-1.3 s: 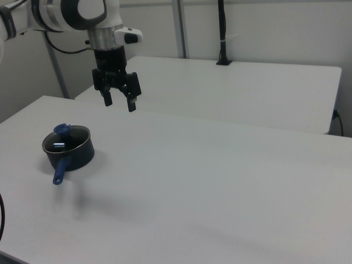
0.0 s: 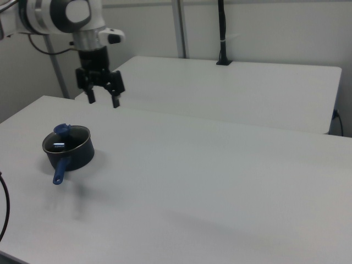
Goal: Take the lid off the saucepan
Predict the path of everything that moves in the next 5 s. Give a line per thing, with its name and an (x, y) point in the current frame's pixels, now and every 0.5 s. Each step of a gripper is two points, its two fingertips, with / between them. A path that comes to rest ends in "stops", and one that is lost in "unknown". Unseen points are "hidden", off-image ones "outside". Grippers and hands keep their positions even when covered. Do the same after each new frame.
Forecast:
glass lid with blue knob: (66, 138) (66, 138) (66, 138) (66, 138) (66, 138) (66, 138) (65, 137) (64, 134) (83, 127) (111, 132) (141, 145)
gripper: (116, 107)/(94, 103) (83, 110)/(63, 106) (73, 125)/(54, 122) (76, 128)/(57, 124) (74, 129)/(56, 125) (74, 133)/(58, 130) (70, 134)/(58, 131) (69, 129)/(56, 126) (80, 118)/(66, 115) (121, 125)/(107, 122) (151, 139)/(136, 136)

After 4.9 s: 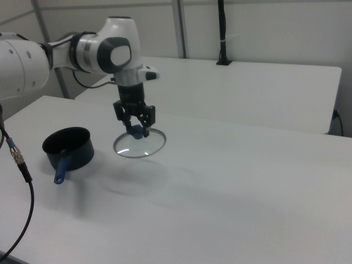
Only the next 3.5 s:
glass lid with blue knob: (140, 142) (149, 159) (154, 170) (155, 172) stops
gripper: (147, 137)/(132, 134) (157, 155)/(142, 151) (162, 167)/(147, 163) (162, 168)/(147, 165) (164, 169)/(145, 164) (155, 152)/(135, 147) (140, 129)/(119, 123) (137, 120)/(116, 114)

